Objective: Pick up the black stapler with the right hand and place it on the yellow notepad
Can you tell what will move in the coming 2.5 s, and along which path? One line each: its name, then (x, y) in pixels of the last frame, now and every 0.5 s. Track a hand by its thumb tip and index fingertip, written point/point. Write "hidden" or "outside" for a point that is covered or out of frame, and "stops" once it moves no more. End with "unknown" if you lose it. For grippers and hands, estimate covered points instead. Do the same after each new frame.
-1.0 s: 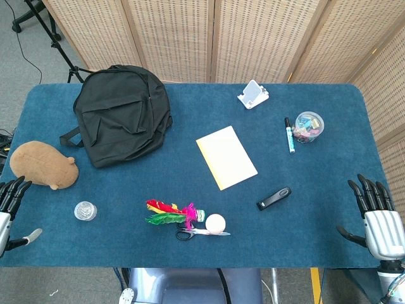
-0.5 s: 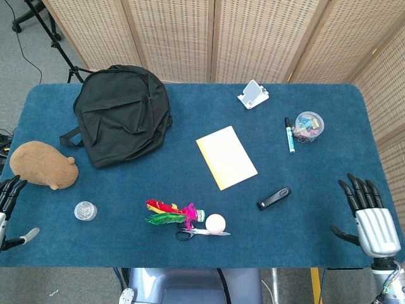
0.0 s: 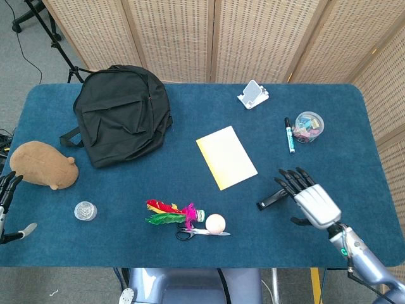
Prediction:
black stapler: (274, 198) (274, 198) (265, 182) (245, 161) (229, 157) (230, 160)
left robot hand: (36, 224)/(23, 176) (37, 222)/(25, 174) (37, 222)/(25, 174) (36, 221)/(22, 173) (32, 219)/(16, 170) (31, 218)/(15, 169)
right robot hand: (291, 219)/(275, 179) (275, 213)/(257, 184) (264, 192)/(255, 176) (244, 171)/(235, 154) (226, 169)/(215, 144) (227, 175)/(211, 139)

